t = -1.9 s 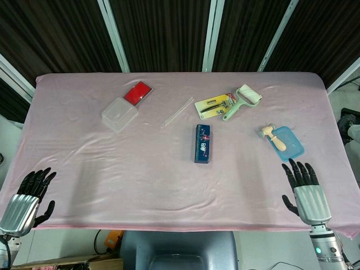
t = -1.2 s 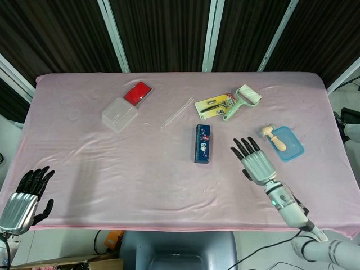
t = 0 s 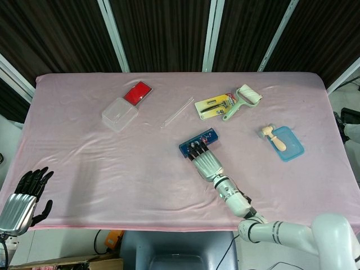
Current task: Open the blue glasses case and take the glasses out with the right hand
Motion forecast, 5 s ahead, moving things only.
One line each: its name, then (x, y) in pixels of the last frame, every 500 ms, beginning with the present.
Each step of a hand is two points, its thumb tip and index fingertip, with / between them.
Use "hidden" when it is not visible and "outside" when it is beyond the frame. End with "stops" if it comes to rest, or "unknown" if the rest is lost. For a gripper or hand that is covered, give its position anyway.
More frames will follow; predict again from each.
blue glasses case: (199, 143) (198, 143) (198, 143) (198, 143) (198, 143) (199, 143) (199, 143) (193, 140) stops
left robot hand: (51, 201)/(53, 172) (52, 202)/(55, 173) (54, 201)/(57, 173) (54, 200)/(58, 172) (54, 200)/(58, 172) (55, 201)/(59, 173) (56, 202)/(61, 174) (56, 199)/(60, 172) (56, 198)/(60, 171) (58, 201)/(63, 174) (58, 202)/(64, 174)
right robot hand: (198, 167)/(188, 155) (204, 167)/(194, 146) (208, 155)/(200, 136) (209, 147)/(204, 131) (207, 145)/(203, 131) (209, 144)/(204, 130) (208, 141)/(202, 128) (199, 134)/(193, 120) (195, 136)/(189, 116) (198, 148)/(191, 134) (197, 155)/(190, 143)

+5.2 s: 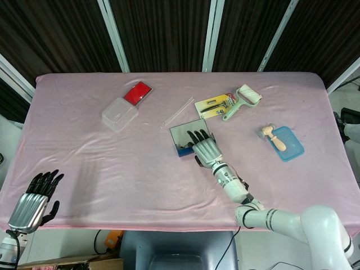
blue glasses case: (192, 138) (190, 141) (188, 142) (184, 147) (191, 160) (206, 171) (213, 167) stops
wire-framed glasses: (196, 144) (192, 147) (190, 148) (189, 153) (200, 158) (209, 163) (210, 159) stops
left robot hand: (57, 201)/(64, 174) (56, 201)/(61, 174) (57, 202)/(64, 175) (59, 203)/(66, 176) (63, 205)/(70, 179) (66, 206)/(74, 180) (67, 204)/(75, 178) (66, 204)/(73, 178) stops
right robot hand: (196, 156)/(189, 145) (188, 158)/(181, 147) (181, 162)/(174, 151) (185, 172)/(177, 160) (212, 182)/(201, 172) (233, 180)/(225, 169) (233, 165)/(226, 154) (236, 166)/(229, 150) (213, 161)/(205, 146) (212, 156)/(208, 146) (212, 154)/(209, 147)

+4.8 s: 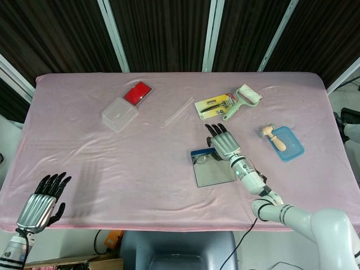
blue glasses case: (213, 166) (213, 167) (212, 163) (210, 158) (208, 158) (208, 157) (211, 157) (211, 155) (214, 152) (218, 140) (212, 156)
wire-framed glasses: (210, 157) (210, 158) (208, 155) (207, 150) (204, 150) (204, 150) (208, 150) (208, 149) (211, 145) (215, 136) (213, 157)
left robot hand: (64, 203)/(71, 177) (64, 203)/(71, 177) (65, 205)/(74, 179) (66, 205)/(74, 179) (66, 205)/(75, 179) (67, 205)/(76, 179) (68, 205)/(77, 179) stops
right robot hand: (212, 154)/(209, 146) (211, 154)/(210, 148) (211, 151)/(209, 144) (209, 146)/(208, 139) (207, 145)/(206, 139) (207, 145)/(207, 139) (211, 145)/(210, 138) (211, 144)/(210, 137) (214, 141)/(213, 134) (220, 132)/(219, 124) (214, 147)/(212, 140)

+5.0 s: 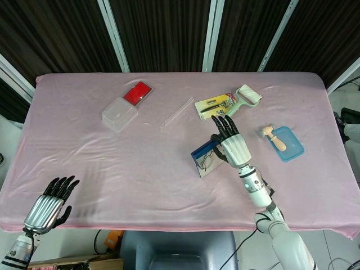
blue glasses case: (212, 156) (213, 157) (229, 147) (241, 140) (244, 140) stops
wire-framed glasses: (213, 157) (226, 170) (227, 171) (228, 171) (228, 171) (228, 171) (228, 171) (228, 171) (228, 171) (226, 171) (216, 167)
right robot hand: (214, 147)/(212, 140) (214, 147)/(212, 140) (233, 137)/(232, 128) (247, 130)/(247, 117) (242, 136)/(239, 109) (233, 154)/(229, 136) (230, 166)/(227, 160) (229, 169)/(227, 165) (228, 170)/(226, 166) (226, 170)/(224, 167) (215, 166)/(213, 164)

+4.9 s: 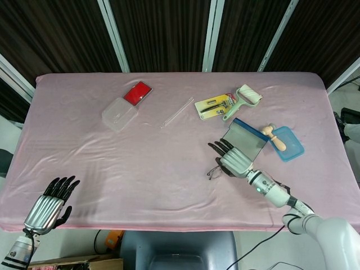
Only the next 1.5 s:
wire-framed glasses: (223, 169) (188, 162) (178, 161) (178, 160)
right robot hand: (222, 168)/(220, 165) (188, 162)/(187, 159) (178, 160)/(170, 146) (212, 161)/(201, 136)

